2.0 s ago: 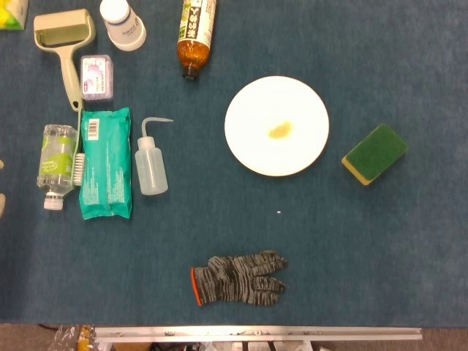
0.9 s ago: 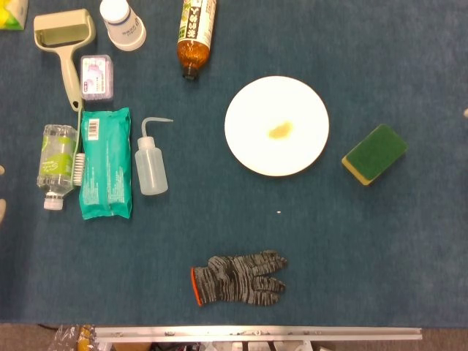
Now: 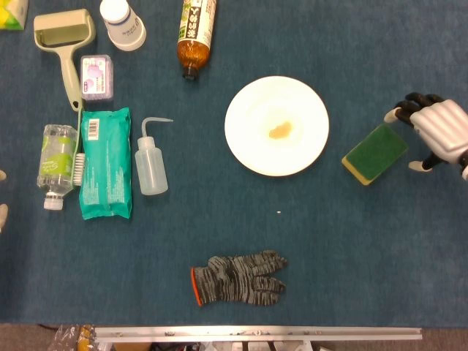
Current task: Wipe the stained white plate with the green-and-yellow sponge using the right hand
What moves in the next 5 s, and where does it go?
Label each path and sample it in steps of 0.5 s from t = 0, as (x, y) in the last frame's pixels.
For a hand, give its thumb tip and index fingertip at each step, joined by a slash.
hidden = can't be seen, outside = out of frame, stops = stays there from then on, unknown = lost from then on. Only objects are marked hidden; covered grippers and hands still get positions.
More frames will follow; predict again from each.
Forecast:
green-and-yellow sponge: (374, 154) (374, 154) (374, 154) (374, 154) (364, 132) (331, 113) (304, 112) (297, 113) (301, 109) (289, 108) (291, 112)
right robot hand: (410, 165)/(386, 119) (399, 167)/(374, 123) (394, 166)/(369, 124) (390, 165)/(372, 129) (382, 143)/(363, 105) (347, 126)/(328, 89) (321, 122)/(300, 88) (314, 121)/(292, 90) (319, 116)/(297, 86) (307, 114)/(285, 83) (309, 118)/(286, 88)

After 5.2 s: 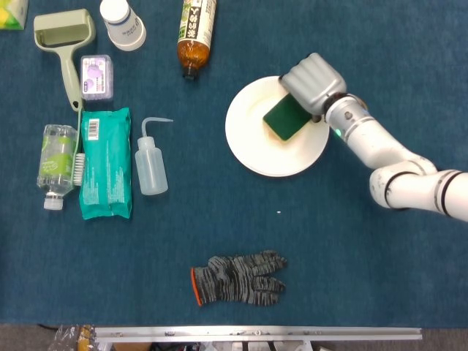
green-and-yellow sponge: (292, 114) (307, 105) (286, 115) (301, 112) (301, 108) (306, 107) (304, 107) (300, 109) (306, 107) (312, 103) (309, 111)
stained white plate: (277, 126) (277, 126) (277, 126) (284, 122) (284, 122) (284, 122) (284, 122) (285, 122) (290, 121) (295, 118) (296, 118)
right robot hand: (309, 119)/(286, 90) (325, 111)/(303, 80) (303, 120)/(280, 90) (318, 116)/(295, 88) (319, 112)/(296, 83) (324, 111)/(301, 82) (321, 111)/(298, 82) (317, 114)/(294, 85) (324, 112)/(302, 82) (330, 109)/(309, 78) (327, 115)/(305, 87)

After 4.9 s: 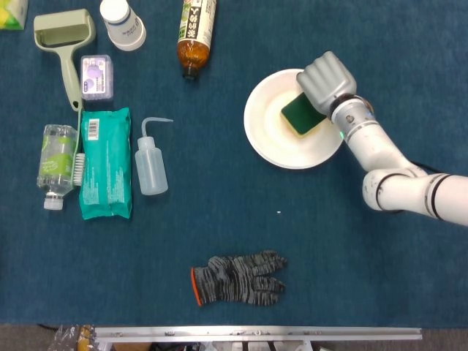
green-and-yellow sponge: (307, 112) (315, 109) (317, 110) (316, 110) (311, 108) (316, 110) (327, 105) (323, 104) (322, 109) (335, 103) (338, 110)
right robot hand: (325, 116)/(303, 88) (333, 113)/(311, 84) (334, 114)/(313, 86) (334, 114)/(312, 86) (328, 113)/(307, 84) (334, 115)/(311, 86) (344, 109)/(323, 80) (341, 109)/(319, 80) (339, 114)/(317, 85) (352, 108)/(331, 79) (357, 118)/(335, 86)

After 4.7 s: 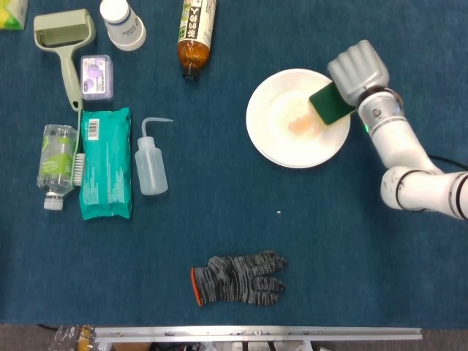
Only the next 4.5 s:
green-and-yellow sponge: (336, 100) (340, 117) (369, 154) (374, 183) stops
right robot hand: (353, 106)/(332, 77) (360, 126)/(337, 93) (393, 165)/(367, 126) (396, 191)/(369, 152) (414, 181)/(385, 119) (426, 175)/(394, 99) outside outside outside (467, 175)/(464, 127)
left robot hand: outside outside (1, 221)/(0, 191) outside outside (6, 214)/(5, 184) (13, 205)/(13, 174) (9, 195)/(9, 165) (0, 185)/(0, 155) outside

